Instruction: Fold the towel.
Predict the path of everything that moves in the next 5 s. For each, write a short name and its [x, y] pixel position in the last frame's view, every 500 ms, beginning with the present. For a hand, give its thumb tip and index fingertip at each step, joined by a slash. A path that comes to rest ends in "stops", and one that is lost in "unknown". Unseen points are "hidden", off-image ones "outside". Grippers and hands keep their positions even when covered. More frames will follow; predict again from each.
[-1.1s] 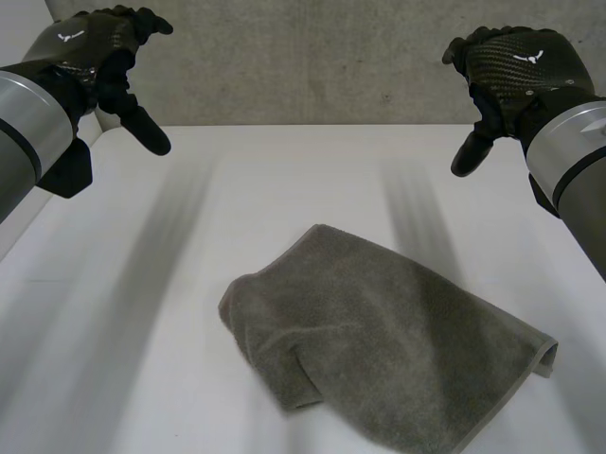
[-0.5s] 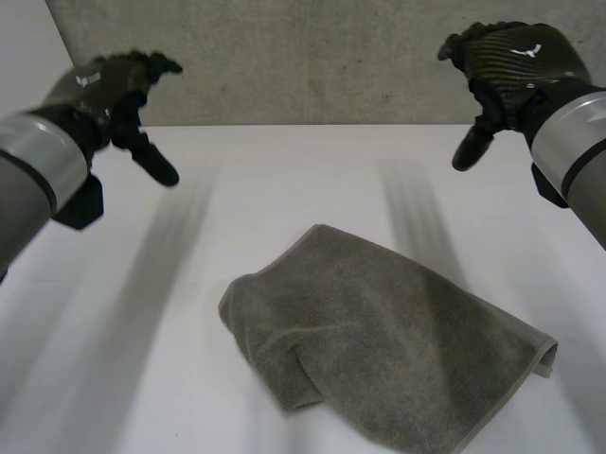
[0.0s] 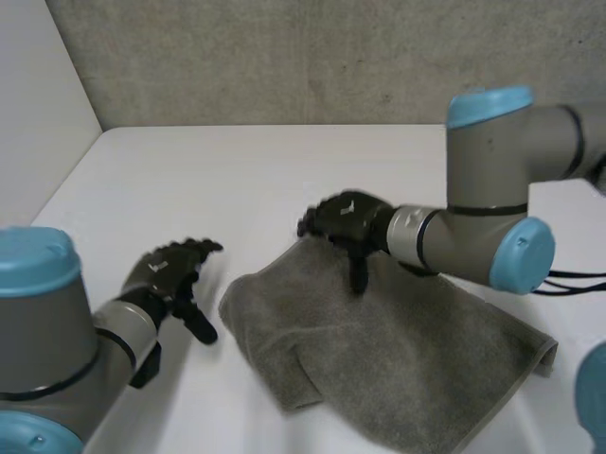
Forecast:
gray towel: [383, 336] [357, 233] [345, 201] [364, 299] [364, 300] [363, 298] [363, 294] [358, 197] [325, 127] [287, 237] [288, 239]
left robot hand: [211, 339]/[221, 248] [217, 241]/[227, 185] [226, 218]/[237, 195] [234, 298]/[246, 253] [224, 306]/[255, 236] [224, 310]/[261, 253] [236, 287]/[260, 252] [209, 180]/[223, 171] [177, 138]/[189, 133] [197, 274]/[211, 249] [176, 279]/[192, 250]
right robot hand: [359, 288]/[300, 233] [367, 240]/[332, 204] [372, 255]/[358, 239] [415, 296]/[393, 238] [466, 277]/[441, 215] [485, 282]/[468, 245] [496, 260]/[487, 236] [517, 167]/[509, 146] [507, 138]/[492, 113] [459, 277]/[443, 251] [460, 279]/[443, 252]

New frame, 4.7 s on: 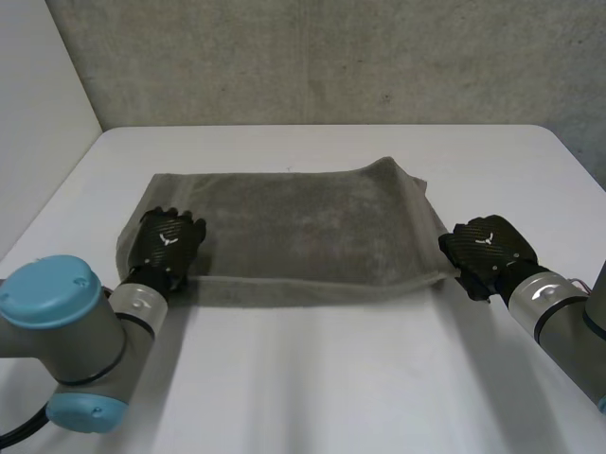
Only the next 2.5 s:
gray towel: [287, 237] [289, 239] [291, 237] [300, 229] [310, 221] [317, 214]
left robot hand: [186, 269]/[201, 238] [169, 287]/[187, 257] [162, 288]/[181, 258] [158, 249]/[176, 222] [154, 211]/[171, 186] [151, 180]/[167, 157]
right robot hand: [460, 278]/[444, 249] [459, 280]/[442, 254] [472, 279]/[457, 248] [480, 236]/[466, 207] [488, 193]/[474, 165] [494, 159]/[481, 132]

